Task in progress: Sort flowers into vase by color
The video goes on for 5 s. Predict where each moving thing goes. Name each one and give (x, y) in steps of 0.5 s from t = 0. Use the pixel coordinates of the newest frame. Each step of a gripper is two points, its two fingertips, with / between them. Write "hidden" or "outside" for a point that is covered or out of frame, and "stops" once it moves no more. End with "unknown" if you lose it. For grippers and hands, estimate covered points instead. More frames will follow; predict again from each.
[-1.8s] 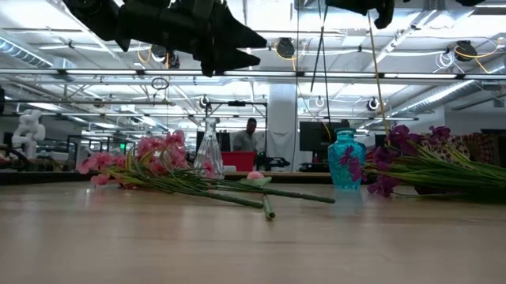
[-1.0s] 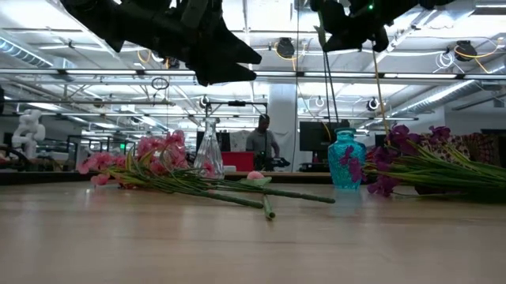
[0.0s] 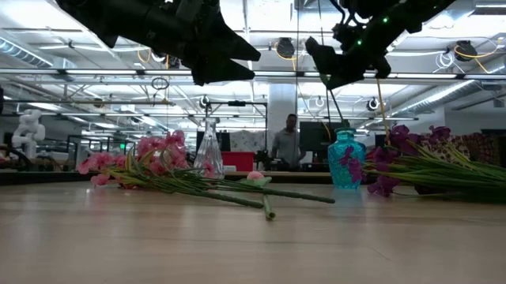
dark purple tulip: (329, 94) (332, 107) (330, 114) stops
purple flower bunch with thin leaves: (439, 163) (439, 163) (439, 163) (439, 163) (439, 163) (439, 163) (439, 164) (436, 167) (430, 165) (432, 138) (435, 106)
robot's left gripper: (255, 75)/(260, 56) (252, 79)/(259, 62) (250, 84)/(256, 69) (248, 88)/(255, 73) (248, 88)/(255, 72) (248, 88)/(255, 72) (248, 88)/(255, 72) (248, 88)/(255, 72) (248, 88)/(255, 73) stops
robot's right gripper: (328, 88)/(328, 88) (335, 98)/(338, 98) (339, 91)/(350, 93) (375, 85)/(385, 92) (448, 114)/(462, 123) (448, 151)/(471, 154) (442, 178)/(460, 174) (439, 189)/(448, 185) (437, 187)/(438, 187) (424, 153)/(425, 153) (455, 113)/(455, 114)

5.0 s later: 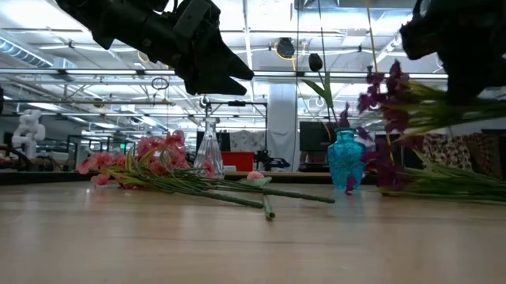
purple flower bunch with thin leaves: (435, 106) (436, 85) (429, 65) (411, 81) (381, 52) hidden hidden (315, 2) (315, 10) (310, 13) (305, 5)
purple flower bunch with thick stem: (436, 178) (433, 174) (427, 169) (410, 181) stops
robot's left gripper: (247, 91)/(253, 76) (248, 98)/(254, 84) (287, 91)/(290, 71) (328, 116)/(336, 98) (336, 94)/(346, 71) (337, 59)/(350, 34) (338, 62)/(346, 49) (339, 64)/(342, 59) (321, 97)/(322, 96) (299, 94)/(299, 93) (303, 80)/(303, 80)
robot's right gripper: (455, 113)/(455, 114) (455, 93)/(456, 95) (450, 69)/(450, 72) (427, 108)/(428, 109) (353, 35)/(353, 36) outside outside outside outside (340, 17)/(347, 34) (329, 9)/(327, 29)

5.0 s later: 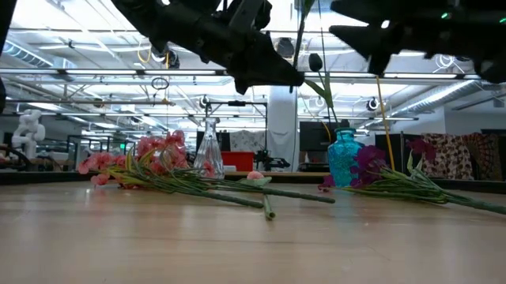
purple flower bunch with thin leaves: (305, 5) (305, 6) (306, 7) (309, 9) (322, 10) (335, 15) (351, 36) (361, 53) (362, 62) (356, 73) (349, 82)
robot's left gripper: (303, 80)/(303, 80) (301, 83)/(302, 82) (300, 85)/(301, 85) (299, 88)/(299, 87) (298, 89)/(300, 87) (285, 106)/(295, 98) (287, 105)/(296, 96) stops
robot's right gripper: (329, 9)/(327, 29) outside/(302, 9) outside outside outside outside (349, 28)/(349, 28) (360, 49)/(360, 49) (355, 58)/(355, 58) (347, 68)/(348, 68) (341, 74)/(341, 74)

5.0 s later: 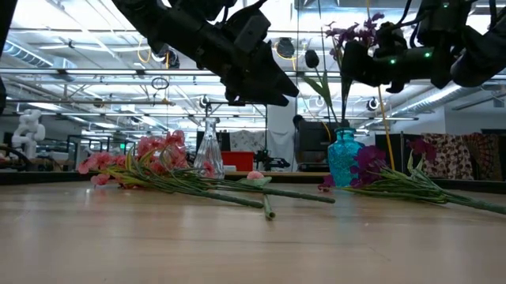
purple flower bunch with thin leaves: (349, 82) (347, 90) (345, 99) (345, 106) stops
robot's right gripper: (341, 74)/(341, 74) (337, 85)/(338, 85) (335, 95)/(337, 96) (335, 98)/(337, 99) (334, 106)/(340, 109) (334, 111)/(346, 116) (342, 107)/(358, 114) (358, 95)/(372, 106) (368, 83)/(380, 101) (407, 108)/(427, 128) (410, 160)/(435, 173)

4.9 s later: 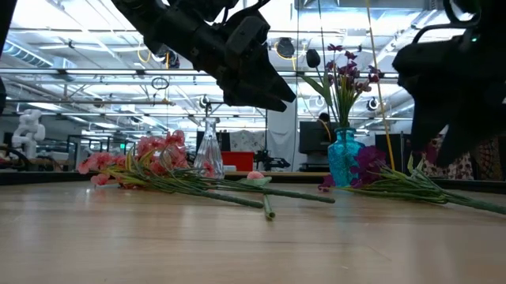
purple flower bunch with thick stem: (410, 181) (407, 183) (404, 183) (396, 173) (379, 127) (372, 43) hidden hidden hidden (320, 25) (319, 18)
robot's left gripper: (286, 108)/(294, 99) (286, 108)/(294, 99) (286, 108)/(294, 99) (286, 108)/(294, 99) (285, 109)/(293, 100) (305, 81)/(313, 64) (331, 43)/(340, 19) (335, 35)/(340, 17) (331, 52)/(332, 51) (317, 95)/(317, 94) (316, 87)/(317, 86)
robot's right gripper: (413, 154)/(438, 168) (402, 184)/(429, 193) (387, 187)/(405, 192) (387, 183)/(388, 183) (364, 115)/(364, 115) (358, 20)/(358, 20) outside outside outside outside (333, 5)/(347, 23)

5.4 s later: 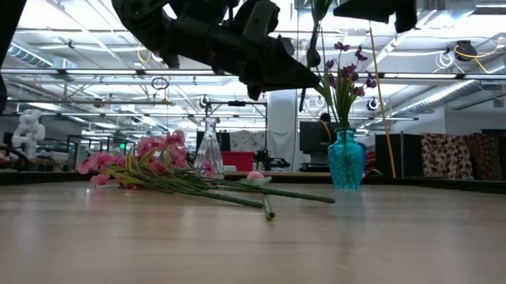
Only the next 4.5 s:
purple flower bunch with thick stem: (319, 11) (319, 11) (315, 11) (328, 8) (349, 2) hidden (372, 8) (361, 31) (349, 58) (344, 71)
robot's left gripper: (318, 81)/(318, 81) (317, 82)/(318, 81) (317, 82)/(318, 82) (311, 91)/(316, 86) (303, 107)/(311, 100) (302, 109)/(310, 102) (302, 108)/(310, 101) (306, 100)/(315, 92) stops
robot's right gripper: outside/(333, 13) outside outside outside outside outside outside (358, 18)/(358, 18) (348, 42)/(348, 42) (342, 56)/(342, 56)

